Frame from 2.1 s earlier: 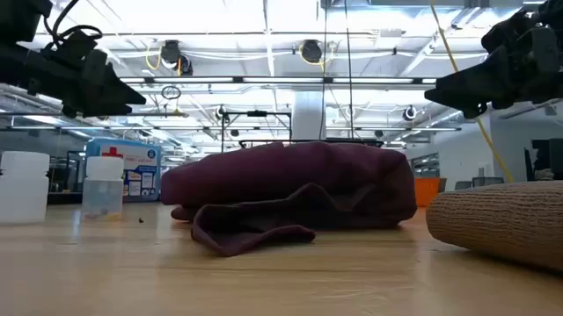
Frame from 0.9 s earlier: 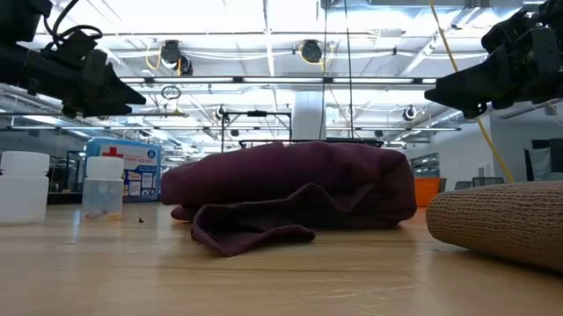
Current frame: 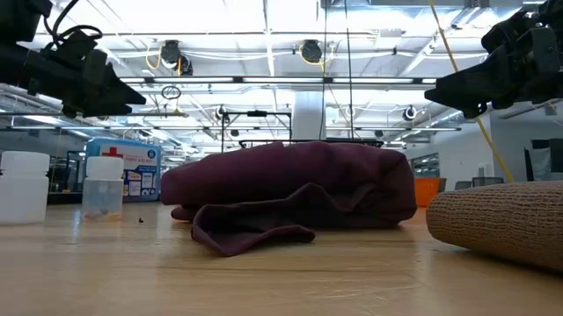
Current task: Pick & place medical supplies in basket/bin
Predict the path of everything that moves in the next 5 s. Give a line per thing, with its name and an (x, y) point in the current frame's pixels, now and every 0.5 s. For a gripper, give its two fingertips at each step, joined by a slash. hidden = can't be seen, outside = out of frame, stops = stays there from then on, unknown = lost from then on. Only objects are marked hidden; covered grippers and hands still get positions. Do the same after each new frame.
robot's right gripper: (436, 82)/(428, 93) (436, 82)/(428, 93) (436, 82)/(428, 93) (440, 70)/(432, 91) (433, 39)/(426, 66) outside outside/(545, 10) outside outside outside (526, 59)/(524, 81)

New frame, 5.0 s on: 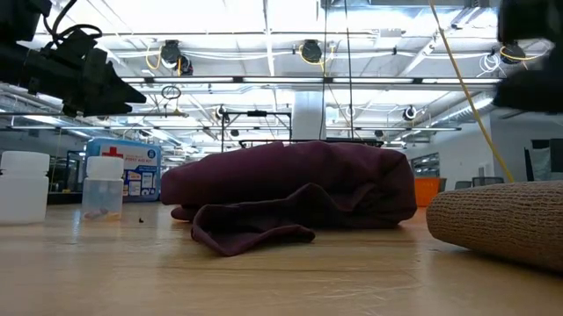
black bandage roll: (537, 92) (451, 78) (410, 83) (398, 101) (406, 154) (416, 169) (417, 175) hidden hidden hidden hidden
robot's right gripper: (526, 59)/(524, 81) (424, 37)/(422, 45) (382, 72)/(386, 76) (383, 82)/(390, 85) (397, 148)/(405, 150) (402, 170)/(410, 170) (402, 171)/(412, 172) (400, 171)/(414, 172) (399, 169)/(414, 170) (362, 128)/(372, 135) (333, 85)/(338, 99)

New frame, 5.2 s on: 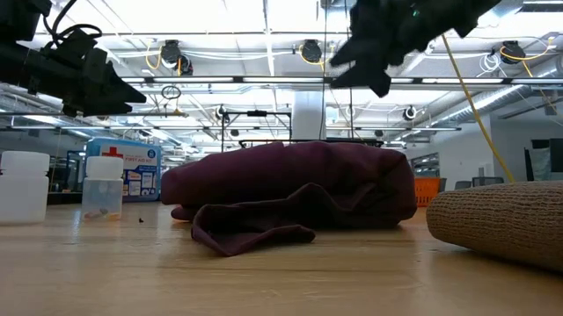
pink bandage roll: hidden hidden hidden hidden hidden hidden (523, 185) (477, 200) (459, 205) stops
robot's right gripper: (332, 57)/(334, 77) outside outside outside (494, 101)/(506, 130) (555, 186)/outside (442, 179)/(455, 176) (419, 130)/(430, 131) (441, 108)/(451, 119) (446, 184)/(473, 201) (427, 192)/(448, 202)

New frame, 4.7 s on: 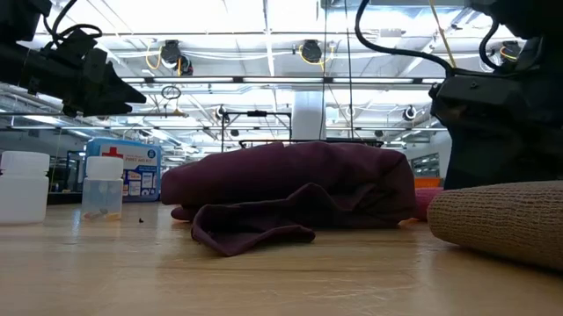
pink bandage roll: (459, 205) (454, 205) (440, 157) (421, 106) (385, 66) (370, 63) (373, 86) (379, 117) hidden hidden hidden
robot's right gripper: (440, 190)/(467, 207) (422, 197)/(441, 204) (430, 182)/(438, 189) (393, 89)/(398, 102) (364, 45)/(368, 56) (357, 55)/(365, 63) (365, 77)/(375, 82) (368, 114)/(379, 116) (380, 143)/(391, 143) (383, 162)/(396, 161) (388, 159)/(400, 158)

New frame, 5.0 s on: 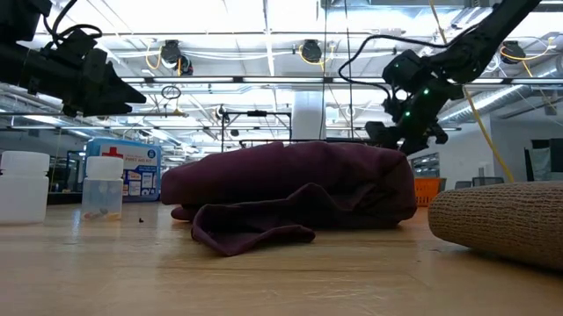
pink bandage roll: hidden (406, 157) (409, 164) (407, 171) (405, 171) hidden hidden hidden hidden hidden hidden
robot's right gripper: (388, 159)/(400, 158) (399, 155)/(412, 155) (396, 159)/(408, 159) (392, 166)/(405, 168) (389, 165)/(404, 166) (388, 164)/(405, 167) (373, 135)/(387, 144) (360, 87)/(366, 101) (352, 63)/(351, 86) outside/(349, 24) outside/(355, 11)

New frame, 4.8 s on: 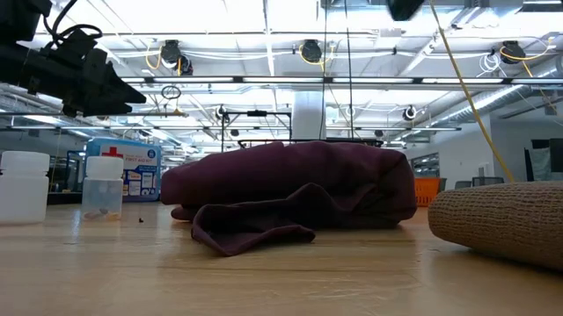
folded maroon cloth: (289, 193) (289, 193) (289, 193) (275, 193) (222, 194) (225, 191) (239, 146) (257, 82) (272, 57) (276, 54) (277, 111)
robot's right gripper: outside (370, 78)/(387, 115) (360, 137)/(392, 173) (343, 142)/(369, 184) (304, 156)/(327, 196) (313, 176)/(320, 186) (303, 109)/(304, 111) (315, 30)/(315, 32) (323, 25)/(323, 27) (317, 23)/(318, 25) (308, 78)/(308, 79)

